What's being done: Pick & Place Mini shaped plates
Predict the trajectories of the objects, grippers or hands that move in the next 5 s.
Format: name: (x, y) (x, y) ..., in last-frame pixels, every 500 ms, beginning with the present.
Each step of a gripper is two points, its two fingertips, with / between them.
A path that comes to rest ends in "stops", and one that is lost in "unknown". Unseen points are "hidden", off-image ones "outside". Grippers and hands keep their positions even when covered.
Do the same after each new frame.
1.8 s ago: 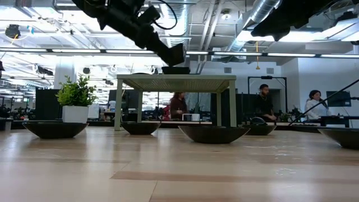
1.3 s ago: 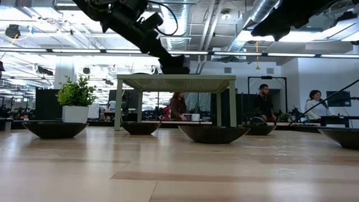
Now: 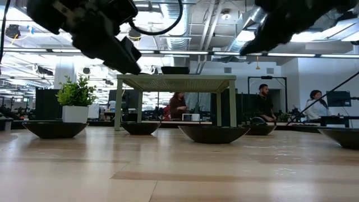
black round mini plate: (258, 130) (258, 130) (257, 129) (261, 126) (249, 100) (224, 61) (217, 52) (216, 70) (214, 71) (212, 72) (211, 72)
robot's left gripper: (137, 71)/(130, 67) (142, 68)/(135, 64) (144, 66)/(137, 61) (144, 65)/(138, 60) (144, 65)/(138, 60) (145, 64)/(138, 59) (152, 58)/(145, 53) (154, 59)/(148, 54) stops
robot's right gripper: (242, 51)/(240, 53) (261, 108)/(261, 106) (269, 136)/(266, 130) (270, 136)/(268, 134) (261, 108)/(261, 108) (230, 57)/(230, 57) (222, 61)/(222, 61) (222, 77)/(222, 77) (221, 78)/(219, 75) (220, 63)/(218, 60) (212, 78)/(207, 79)

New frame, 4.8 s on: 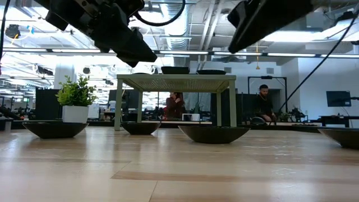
black round mini plate: (214, 134) (214, 134) (214, 134) (211, 132) (199, 125) (198, 118) (206, 80) (214, 43) (213, 56) (212, 69) (211, 72)
robot's right gripper: (238, 46)/(230, 51) (197, 113)/(197, 111) (204, 126)/(205, 124) (210, 144)/(210, 139) (209, 143)/(209, 140) (211, 123)/(211, 123) (232, 21)/(232, 21) (221, 43)/(221, 43) (219, 63)/(218, 63) (222, 60)/(220, 58) (279, 53)/(279, 57)

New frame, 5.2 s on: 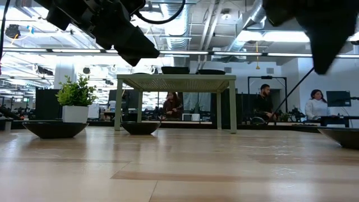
black round mini plate: (351, 138) (351, 138) (352, 138) (352, 137) (276, 78) (225, 43) (214, 49) (211, 63) (211, 70) stops
robot's left gripper: (157, 54)/(152, 48) (159, 52)/(154, 46) (169, 49)/(166, 44) (169, 49)/(166, 43) (169, 48)/(166, 42) (169, 48)/(166, 42) (170, 47)/(167, 41) (170, 47)/(167, 41) (170, 47)/(167, 41) (160, 30)/(153, 22) (148, 85)/(147, 83)
robot's right gripper: (317, 72)/(319, 75) (358, 100)/outside (353, 143)/outside outside (306, 74)/(305, 74) (239, 32)/(239, 32) (228, 55)/(227, 55) (220, 60)/(220, 60) (220, 61)/(217, 59) (236, 25)/(232, 25) (238, 11)/(234, 13)

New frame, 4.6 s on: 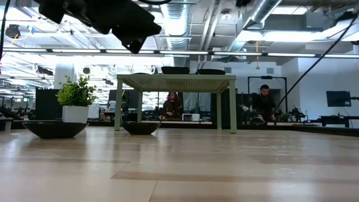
black round mini plate: (141, 128) (141, 128) (141, 128) (141, 128) (144, 126) (149, 122) (161, 108) (173, 95) (182, 85) (188, 81) (195, 62)
robot's left gripper: (159, 29)/(152, 21) (143, 95)/(143, 94) (136, 108)/(137, 107) (135, 111)/(136, 110) (132, 126)/(132, 128) (143, 112)/(143, 112) (159, 87)/(159, 87) (166, 78)/(166, 78) (166, 78)/(166, 78) (172, 66)/(171, 66) (168, 14)/(166, 11)
robot's right gripper: (241, 9)/(237, 10) (234, 30)/(230, 31) (211, 82)/(209, 79) (196, 93)/(194, 89) (196, 93)/(194, 87) (189, 85)/(186, 82) (186, 74)/(182, 75) (187, 76)/(183, 77) (185, 78)/(185, 78) (186, 78)/(186, 78) (206, 57)/(206, 57)

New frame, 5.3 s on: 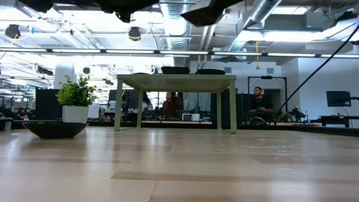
black round mini plate: (201, 17) (204, 51) (206, 63) (208, 70) (208, 71) (208, 71) (208, 71) (208, 71) (208, 71) (208, 71) hidden
black round mini plate: (56, 130) (56, 130) (56, 130) (56, 130) (56, 130) (56, 130) (56, 130) (74, 121) (92, 113) (145, 102) (148, 95)
robot's left gripper: outside (156, 4)/outside (156, 4)/outside (156, 4)/outside (155, 11)/(152, 3) (97, 81)/(96, 77) (31, 119)/(34, 117) (40, 129)/(41, 127) (81, 109)/(81, 109) (130, 103)/(130, 103) (134, 100)/(134, 100)
robot's right gripper: (208, 16)/(208, 16) (212, 53)/(212, 53) (212, 63)/(210, 62) (211, 60)/(209, 59) (232, 7)/(226, 8) (274, 1)/(264, 5) (219, 46)/(214, 45) (200, 78)/(192, 75) (173, 61)/(164, 58) (149, 76)/(141, 70) (160, 82)/(152, 78)

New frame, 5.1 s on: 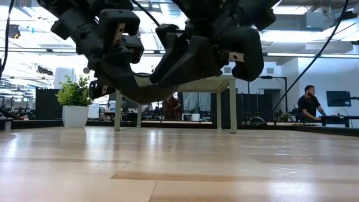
black round mini plate: (148, 93) (151, 90) (156, 94) (167, 97) (190, 52) (206, 29) (206, 63) (207, 71) stops
robot's left gripper: (137, 96)/(137, 95) (139, 93)/(139, 92) (141, 92)/(141, 91) (142, 94)/(143, 91) (145, 93)/(147, 88) (158, 75)/(158, 70) (158, 75)/(158, 70) (158, 75)/(158, 70) (147, 10)/(146, 4) (102, 26)/(100, 23) (89, 29)/(85, 25)
robot's right gripper: (160, 83)/(152, 79) (161, 86)/(155, 83) (162, 91)/(161, 91) (169, 96)/(169, 96) (199, 28)/(199, 28) (208, 28)/(208, 28) (208, 65)/(207, 65) (210, 64)/(208, 63) (244, 14)/(240, 16) (258, 40)/(256, 42) (275, 60)/(273, 63)

